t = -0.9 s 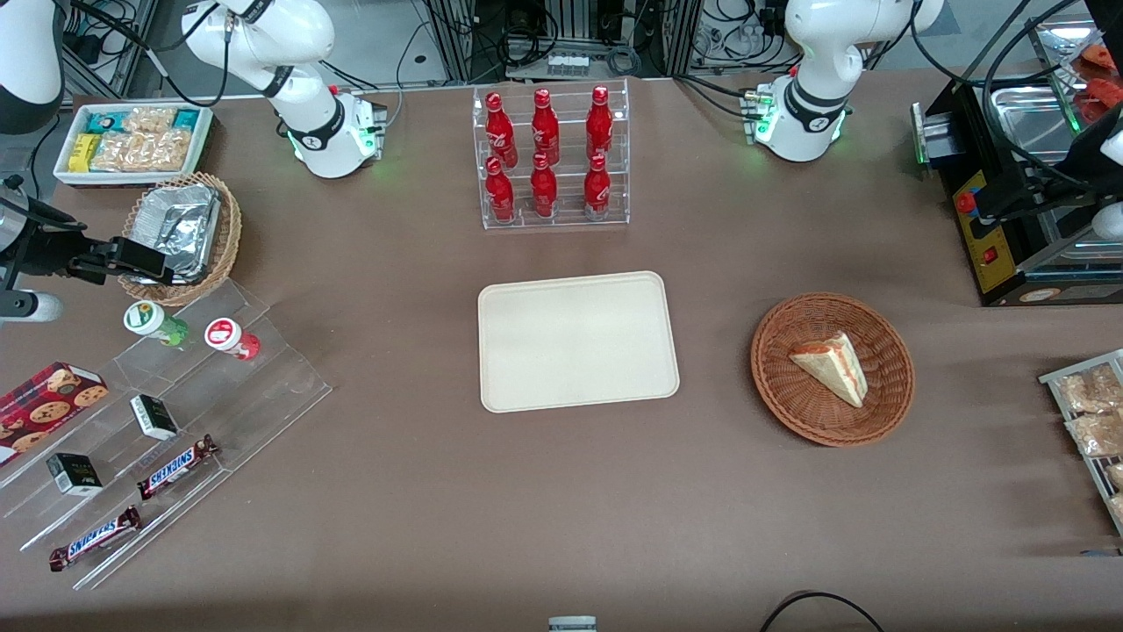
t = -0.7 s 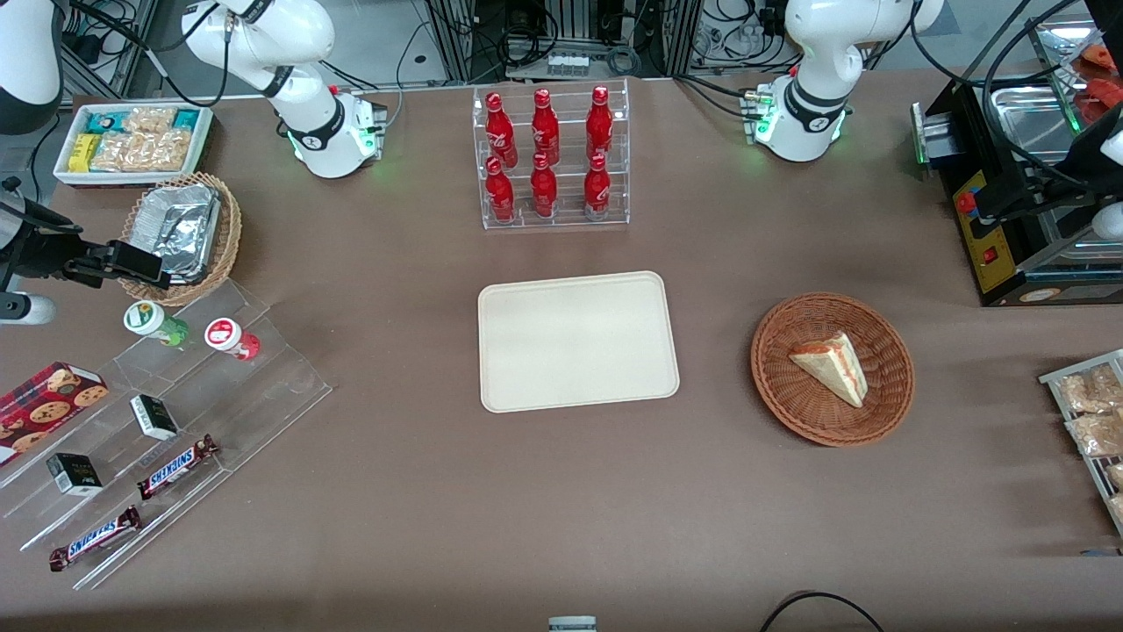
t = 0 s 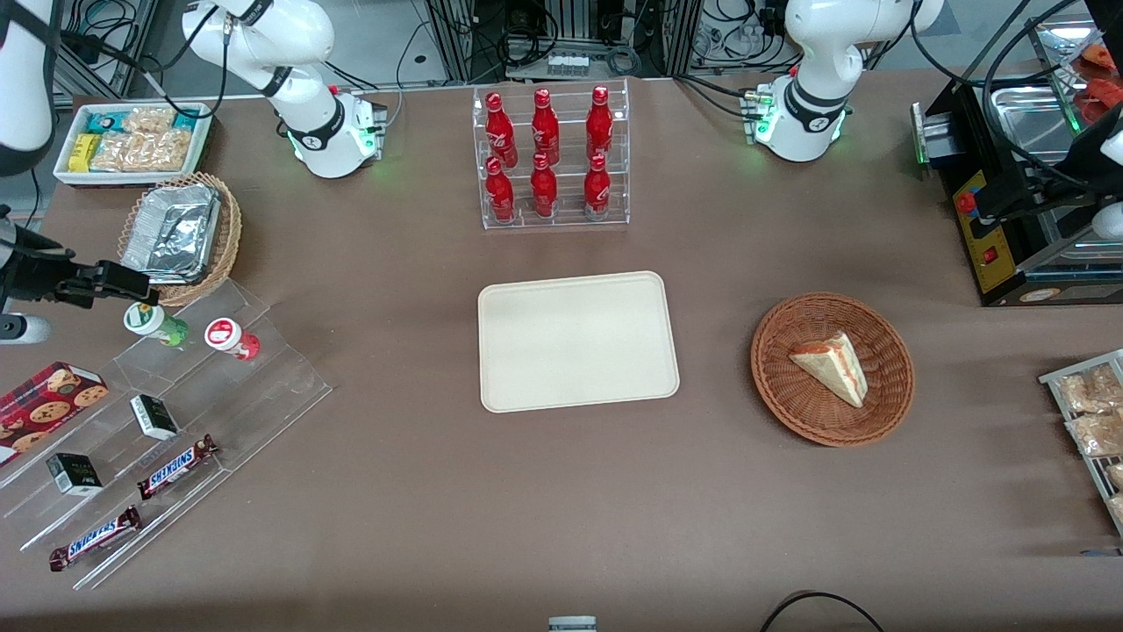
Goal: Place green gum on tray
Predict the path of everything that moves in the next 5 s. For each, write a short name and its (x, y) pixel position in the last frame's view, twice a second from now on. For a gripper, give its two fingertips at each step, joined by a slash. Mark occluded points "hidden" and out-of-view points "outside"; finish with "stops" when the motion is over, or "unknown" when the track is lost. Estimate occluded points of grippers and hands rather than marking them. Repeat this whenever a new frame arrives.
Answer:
green gum canister with white lid: (154, 323) (154, 323) (154, 323) (154, 323) (154, 323) (154, 323) (154, 323) (154, 323) (161, 320) (232, 311) (307, 302)
black robot gripper: (153, 297)/(153, 283) (145, 307)/(147, 291) (146, 312)/(152, 294) (151, 312)/(159, 295) (157, 313)/(168, 296) (160, 317)/(172, 300) (159, 323)/(173, 306) (153, 331)/(170, 307) (157, 332)/(175, 305) (230, 322)/(246, 294) (360, 310)/(370, 282)

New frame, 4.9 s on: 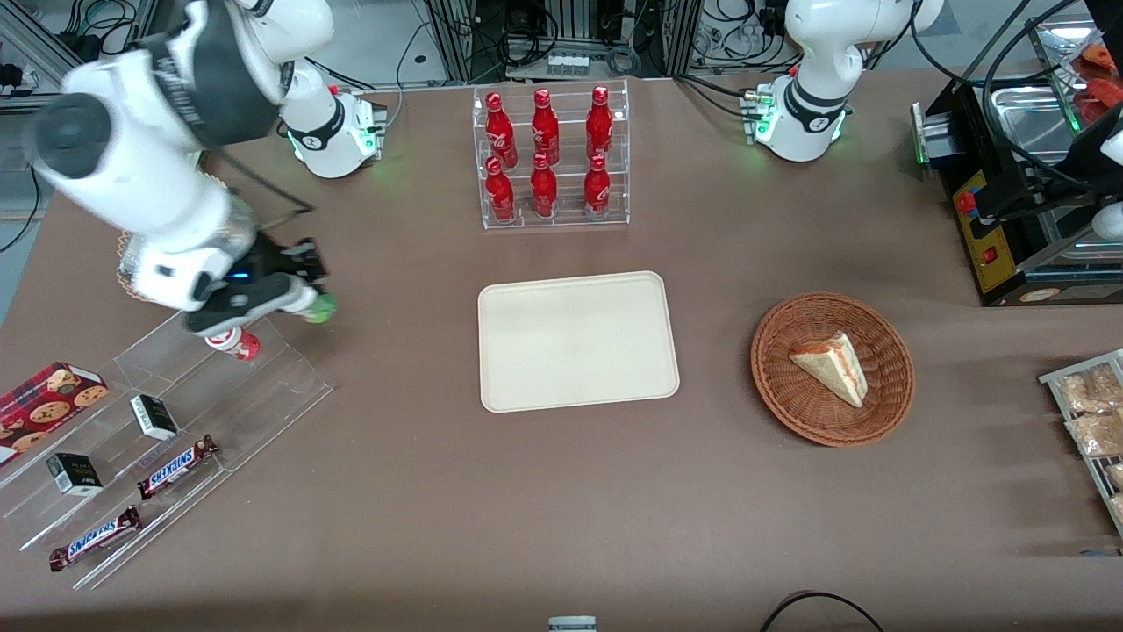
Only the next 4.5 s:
green gum canister with white lid: (307, 302) hidden hidden hidden hidden hidden (574, 325) stops
black robot gripper: (312, 312)/(323, 284) (465, 305)/(472, 279) (532, 312)/(537, 288) (599, 319)/(603, 298) (596, 327)/(601, 307) (592, 331)/(599, 312) (582, 332)/(584, 309) (506, 299)/(506, 276) (328, 274)/(328, 251) (186, 263)/(182, 244)

